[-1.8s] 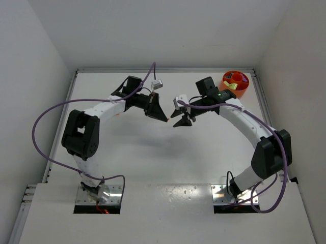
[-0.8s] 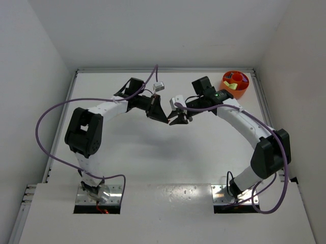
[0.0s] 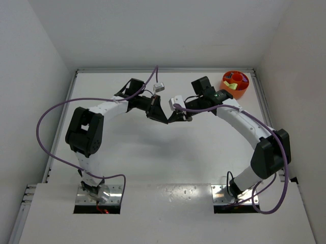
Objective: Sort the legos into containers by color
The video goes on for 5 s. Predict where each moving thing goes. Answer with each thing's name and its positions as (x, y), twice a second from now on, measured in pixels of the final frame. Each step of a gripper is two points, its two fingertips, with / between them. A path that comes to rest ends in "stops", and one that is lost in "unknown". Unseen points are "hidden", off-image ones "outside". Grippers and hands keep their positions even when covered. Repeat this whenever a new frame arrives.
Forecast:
robot's left gripper: (168, 122)/(168, 122) (165, 121)/(164, 118) (137, 97)/(149, 101) (111, 83)/(127, 83) (117, 84)/(133, 84) (118, 86)/(133, 86) (113, 92)/(125, 93) (107, 106)/(117, 107) (111, 104)/(119, 112) (110, 105)/(115, 114) (111, 105)/(115, 114)
robot's right gripper: (168, 121)/(168, 121) (168, 122)/(168, 122) (189, 95)/(189, 95) (227, 68)/(227, 68) (237, 75)/(237, 75) (237, 74)/(240, 75) (230, 76)/(238, 76) (216, 92)/(223, 89) (210, 95)/(218, 92) (208, 96)/(215, 92) (208, 96)/(215, 92)

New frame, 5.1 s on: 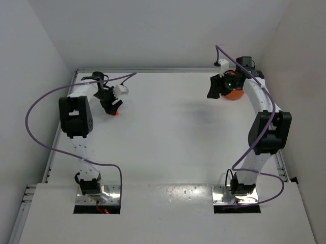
round orange lego piece: (114, 112) (115, 112) (115, 112) (124, 115) (135, 118) (135, 118) (135, 118) (135, 118) (135, 118) (136, 117) (166, 90)
robot's left gripper: (111, 105)/(115, 114) (111, 107)/(116, 115) (113, 109)/(116, 115) (118, 114)/(121, 119) (139, 110)/(140, 111) (129, 100)/(134, 104) (117, 103)/(123, 105) (112, 104)/(119, 106) (110, 107)/(116, 108) (107, 109)/(114, 111) (121, 106)/(128, 109)
robot's right gripper: (208, 96)/(215, 92) (208, 96)/(215, 92) (209, 96)/(216, 92) (202, 100)/(208, 98) (188, 94)/(192, 96) (167, 99)/(172, 100) (147, 111)/(153, 111) (139, 118)/(143, 118) (138, 118)/(142, 118) (139, 118)/(139, 118) (168, 89)/(168, 89)

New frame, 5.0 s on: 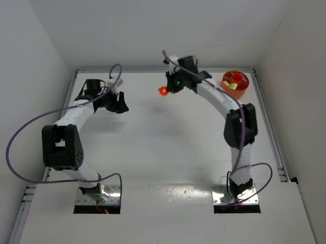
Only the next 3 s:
round orange lego piece: (164, 91) (223, 77) (237, 78) (237, 78) (237, 78) hidden hidden
robot's left gripper: (122, 106)/(128, 109) (139, 100)/(147, 105) (140, 99)/(149, 104) (140, 99)/(149, 105) (140, 99)/(149, 105) (135, 95)/(146, 101) (119, 95)/(133, 99)
robot's right gripper: (168, 89)/(168, 89) (226, 75)/(226, 75) (248, 68)/(248, 68) (247, 71)/(247, 71) (241, 78)/(244, 77) (232, 73)/(241, 71) (217, 101)/(231, 97)

